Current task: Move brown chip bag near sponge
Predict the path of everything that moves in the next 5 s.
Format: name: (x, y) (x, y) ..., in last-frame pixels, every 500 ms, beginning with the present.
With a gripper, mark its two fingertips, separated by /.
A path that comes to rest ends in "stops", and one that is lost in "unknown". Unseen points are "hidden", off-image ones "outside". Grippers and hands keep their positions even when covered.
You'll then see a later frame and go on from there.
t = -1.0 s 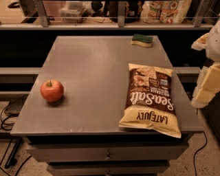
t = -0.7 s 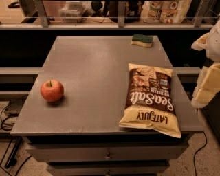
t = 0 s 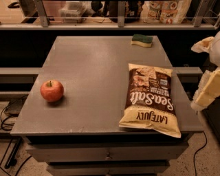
brown chip bag: (150, 99) (150, 99) (150, 99) (150, 99) (150, 98) (149, 95) (151, 90) (159, 62) (154, 61) (148, 56) (146, 52)
robot gripper: (192, 49)/(193, 107) (186, 60)/(184, 113) (175, 73)/(173, 121) (164, 82)/(159, 126) (159, 85)/(154, 122) (157, 85)/(152, 113) (160, 81)/(155, 102) (167, 53)/(159, 69) (161, 52)/(154, 67) (155, 47)/(147, 62) (153, 44)/(145, 58)

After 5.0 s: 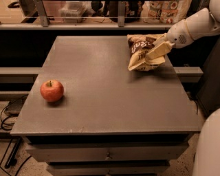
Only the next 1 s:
robot gripper: (153, 44)/(145, 58) (152, 41)/(145, 57) (153, 36)/(147, 62)

